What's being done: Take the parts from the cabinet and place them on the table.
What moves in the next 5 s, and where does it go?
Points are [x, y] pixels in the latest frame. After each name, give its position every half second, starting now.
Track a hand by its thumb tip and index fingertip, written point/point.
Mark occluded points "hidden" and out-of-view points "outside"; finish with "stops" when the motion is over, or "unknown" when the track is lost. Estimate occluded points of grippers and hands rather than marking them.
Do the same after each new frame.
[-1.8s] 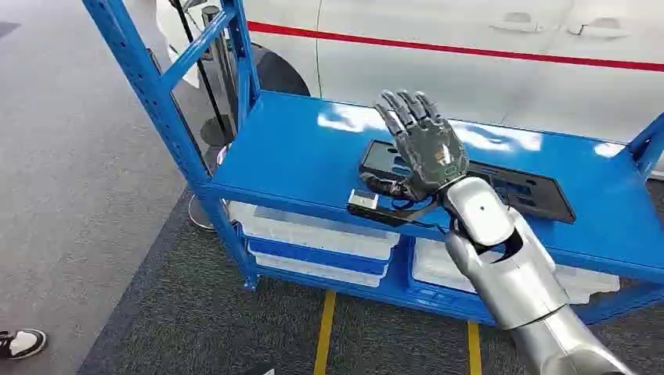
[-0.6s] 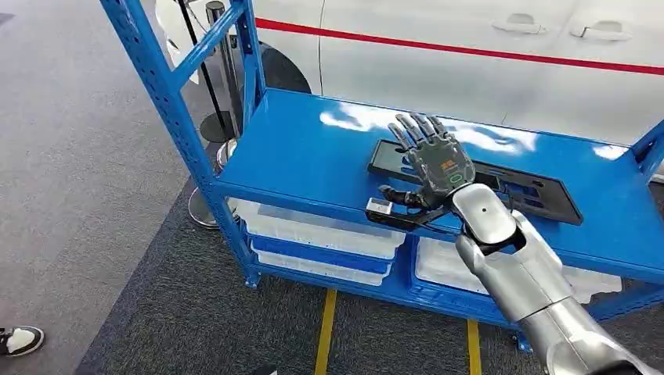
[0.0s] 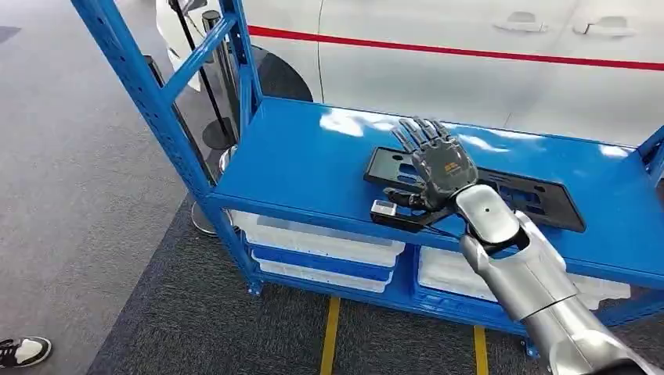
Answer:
black license plate holder: [474, 189] [504, 201] [501, 204] [499, 207] [499, 207] [499, 207] [499, 207] [500, 206] [497, 209] [496, 208] [500, 203]
right robot hand: [385, 191]/[393, 129] [385, 194]/[392, 135] [407, 204]/[404, 146] [427, 213]/[414, 158] [433, 227]/[413, 173] [425, 233]/[408, 177] [424, 226]/[415, 176] [431, 216]/[430, 180] [424, 228]/[418, 183] [418, 238]/[406, 185] [420, 235]/[408, 183]

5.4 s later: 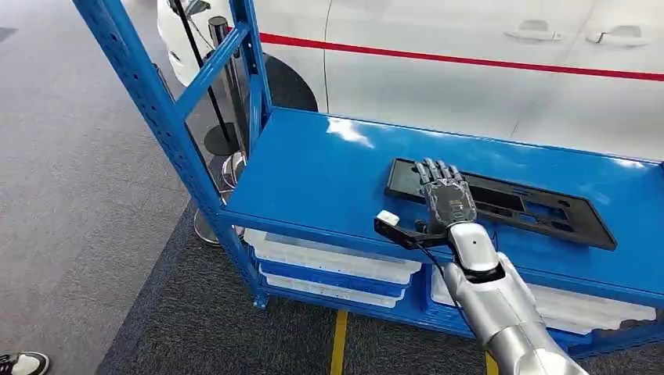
black license plate holder: [500, 203] [500, 203] [499, 203] [503, 217] [500, 220] [486, 201] [481, 153] [493, 156] [502, 159] [510, 161] [514, 166]
right robot hand: [417, 223]/[417, 164] [439, 224]/[442, 180] [461, 225]/[466, 196] [467, 229]/[472, 203] [466, 227]/[471, 200] [462, 213]/[464, 183] [465, 187]/[474, 148] [478, 191]/[487, 151] [487, 193]/[495, 153] [494, 194]/[503, 153] [499, 198]/[507, 158]

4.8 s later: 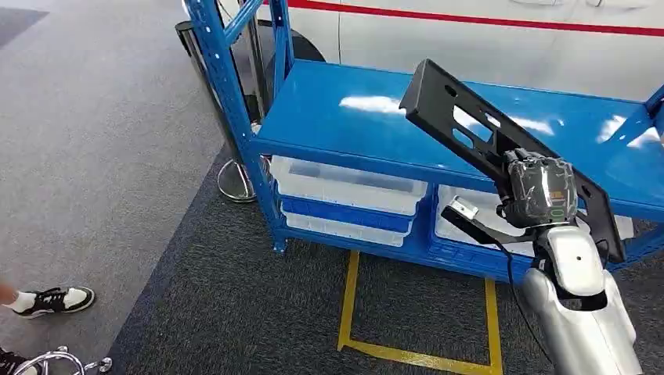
black license plate holder: [516, 163] [511, 172] [515, 169] [504, 171] [502, 169] [505, 163] [500, 156] [483, 153] [467, 149] [475, 145] [482, 140]
right robot hand: [499, 195]/[508, 153] [498, 204]/[504, 166] [500, 199]/[505, 160] [490, 201]/[495, 162] [487, 200]/[493, 161] [490, 193]/[497, 153] [486, 186]/[492, 147] [470, 184]/[476, 145] [454, 181]/[460, 143] [462, 178]/[468, 138] [469, 174]/[476, 133]

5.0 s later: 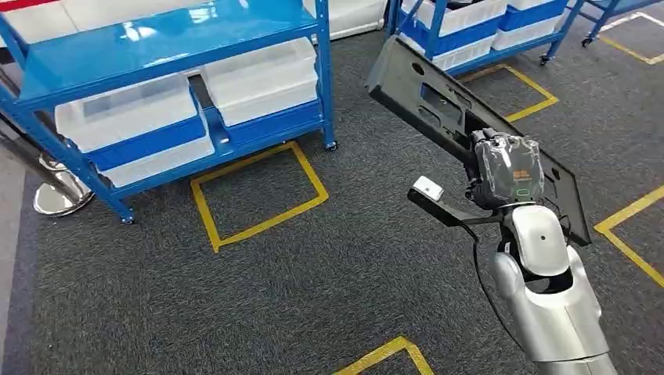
black license plate holder: [482, 140] [498, 135] [562, 139] [603, 133] [623, 135] [615, 147] [607, 149] [605, 155] [613, 168] [621, 180] [627, 200]
right robot hand: [469, 174]/[476, 133] [480, 171]/[489, 127] [543, 175]/[551, 131] [591, 174]/[598, 129] [613, 180]/[620, 135] [600, 191]/[606, 150] [590, 195]/[596, 154] [589, 201]/[594, 160] [600, 210]/[606, 170] [612, 219]/[618, 180] [622, 234]/[628, 198]

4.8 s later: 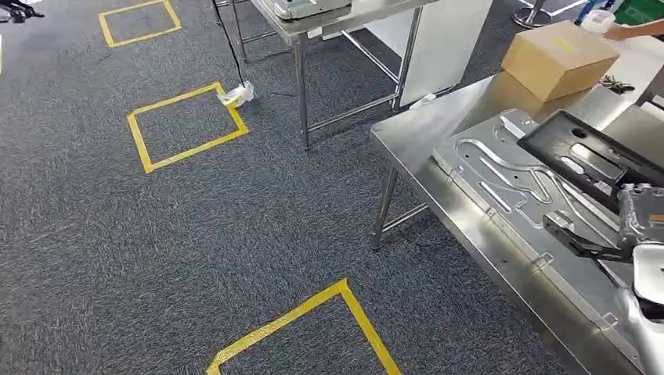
black license plate holder: [626, 187] [629, 219] [627, 233] [626, 235] [630, 236] [633, 236] hidden hidden hidden hidden hidden
right robot hand: [618, 224]/[625, 186] [626, 248]/[634, 216] [600, 249]/[618, 203] [558, 208]/[582, 144] [492, 183]/[507, 106] [408, 186]/[410, 94] [326, 195]/[316, 87] [244, 203]/[221, 80] [228, 208]/[200, 84] [261, 206]/[241, 87] [379, 199]/[371, 116]
human hand: [606, 37]/[600, 34] [591, 32]/[585, 29] [583, 31]/[576, 28] [585, 35]/[580, 30] outside outside outside outside outside outside outside

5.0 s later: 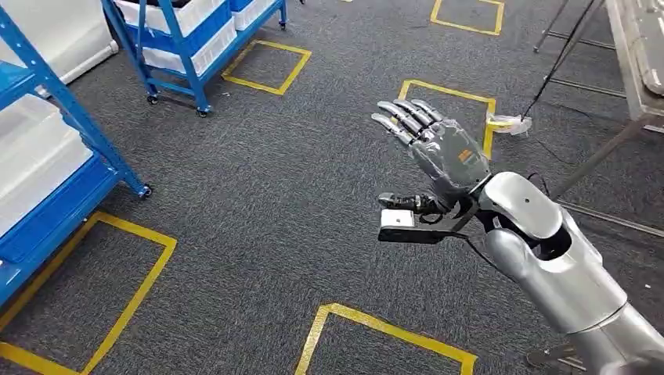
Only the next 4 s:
right robot hand: [379, 199]/[371, 116] [398, 199]/[395, 123] [417, 199]/[418, 129] [445, 231]/[443, 168] [476, 270]/[468, 214] [490, 320]/[485, 274] outside outside outside

